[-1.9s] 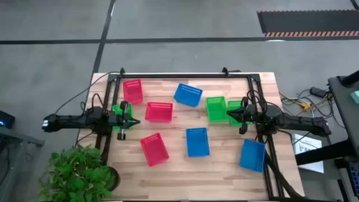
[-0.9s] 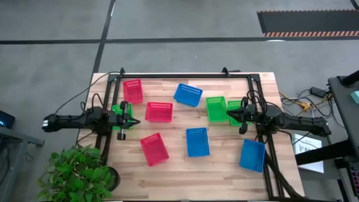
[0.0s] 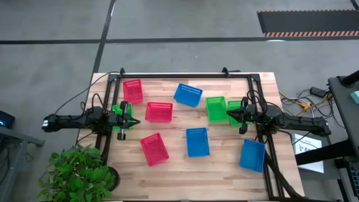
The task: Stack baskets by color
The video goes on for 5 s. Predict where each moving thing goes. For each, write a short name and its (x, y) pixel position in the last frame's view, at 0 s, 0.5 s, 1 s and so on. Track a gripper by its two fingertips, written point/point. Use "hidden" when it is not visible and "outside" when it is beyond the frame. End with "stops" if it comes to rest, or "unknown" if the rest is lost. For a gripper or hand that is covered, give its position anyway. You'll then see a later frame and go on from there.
robot's left gripper: (141, 123)/(141, 123) (141, 123)/(141, 123) (134, 116)/(134, 116) (132, 115)/(132, 115) (143, 104)/(143, 104) (161, 107)/(161, 107) (168, 126)/(168, 126) (162, 130)/(162, 130) (172, 121)/(172, 121) (173, 117)/(174, 118) (171, 112)/(177, 114)
robot's right gripper: (225, 114)/(226, 113) (226, 113)/(226, 113) (226, 113)/(226, 113) (226, 113)/(226, 113) (228, 106)/(228, 105) (225, 103)/(225, 103) (223, 104)/(224, 104) stops

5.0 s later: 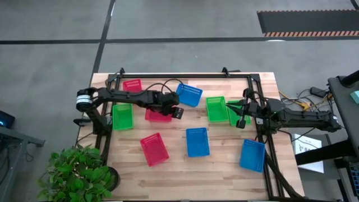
red plastic basket: (159, 112) (159, 112) (160, 110) (160, 109) (168, 117) (161, 136) (154, 142) (151, 143) (152, 145) stops
robot's left gripper: (171, 112)/(177, 114) (169, 112)/(173, 113) (169, 112)/(171, 113) (169, 112)/(169, 112) (175, 123)/(175, 123) (171, 151)/(171, 151) (161, 154)/(161, 154) (158, 158)/(158, 158) stops

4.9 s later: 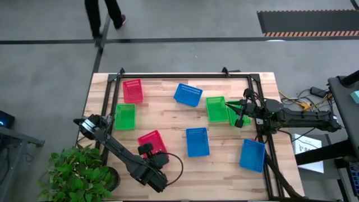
robot's left gripper: (159, 160)/(159, 160) (160, 160)/(160, 161) (160, 162)/(162, 166) (174, 148)/(175, 151) (179, 137)/(179, 139) (178, 121)/(178, 123) (178, 111)/(178, 113) (167, 107)/(167, 110) (164, 108)/(164, 111) (161, 109)/(161, 111) (154, 105)/(155, 107)
robot's right gripper: (222, 105)/(222, 105) (222, 105)/(222, 105) (222, 105)/(222, 105) (221, 106)/(222, 106) (221, 106)/(221, 106) (219, 111)/(219, 110) (207, 116)/(207, 115) (206, 132)/(206, 132) (198, 154)/(199, 153) (194, 161)/(198, 157) (185, 152)/(190, 149)

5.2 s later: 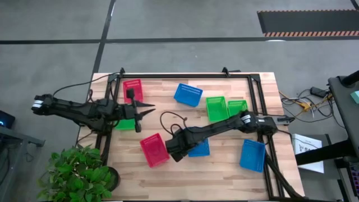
blue plastic basket: (197, 142) (197, 141) (195, 137) (193, 123) (189, 102) (188, 93) stops
robot's left gripper: (155, 105)/(155, 108) (155, 105)/(155, 108) (155, 105)/(156, 108) (155, 105)/(156, 108) (155, 105)/(156, 108) (155, 105)/(156, 107) (155, 105)/(156, 107) (155, 105)/(156, 107) (155, 105)/(156, 107) (160, 108)/(160, 110) (169, 106)/(170, 108)
robot's right gripper: (185, 150)/(190, 147) (186, 146)/(188, 144) (188, 145)/(188, 145) (191, 132)/(191, 132) (190, 110)/(190, 110) (187, 96)/(187, 96) (188, 96)/(188, 96) (187, 97)/(187, 97) (187, 100)/(189, 97) (183, 107)/(183, 104) (189, 113)/(189, 111)

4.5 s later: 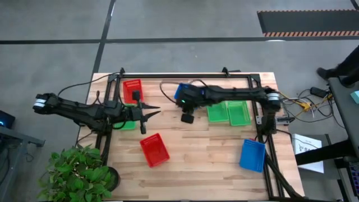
green plastic basket: (125, 117) (125, 117) (125, 117) (125, 117) (125, 117) (124, 116) (126, 115) (144, 112) (182, 126) (183, 142) (187, 144)
robot's left gripper: (160, 108)/(160, 110) (169, 106)/(170, 108) (169, 100)/(170, 102) (156, 102)/(157, 103) (142, 120)/(144, 121) (131, 116)/(136, 118) (135, 119)/(136, 119) (146, 118)/(146, 118) (172, 132)/(172, 132) (173, 145)/(173, 145) (176, 148)/(176, 148)
robot's right gripper: (183, 107)/(183, 104) (189, 113)/(189, 111) (201, 109)/(202, 107) (207, 101)/(207, 99) (208, 103)/(208, 102) (208, 104)/(208, 102) (208, 104)/(208, 102) (208, 107)/(208, 106) (210, 119)/(208, 111) (209, 128)/(204, 121) (205, 137)/(197, 132)

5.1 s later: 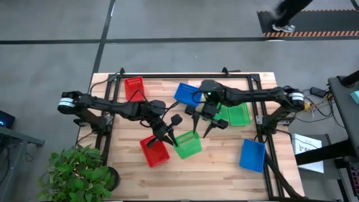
green plastic basket: (187, 144) (187, 142) (186, 140) (186, 138) (191, 127) (222, 101) (239, 108) (240, 108) (240, 110) stops
robot's left gripper: (177, 147)/(177, 147) (178, 144)/(178, 144) (179, 142)/(178, 143) (180, 135)/(176, 140) (175, 112)/(173, 119) (175, 94)/(175, 100) (171, 87)/(172, 93) stops
robot's right gripper: (204, 137)/(195, 134) (201, 139)/(196, 137) (199, 138)/(199, 138) (199, 135)/(199, 135) (198, 130)/(198, 130) (219, 100)/(219, 100) (229, 108)/(229, 108) (231, 107)/(231, 107) (230, 109)/(230, 109) (229, 110)/(233, 109) (222, 115)/(227, 113)

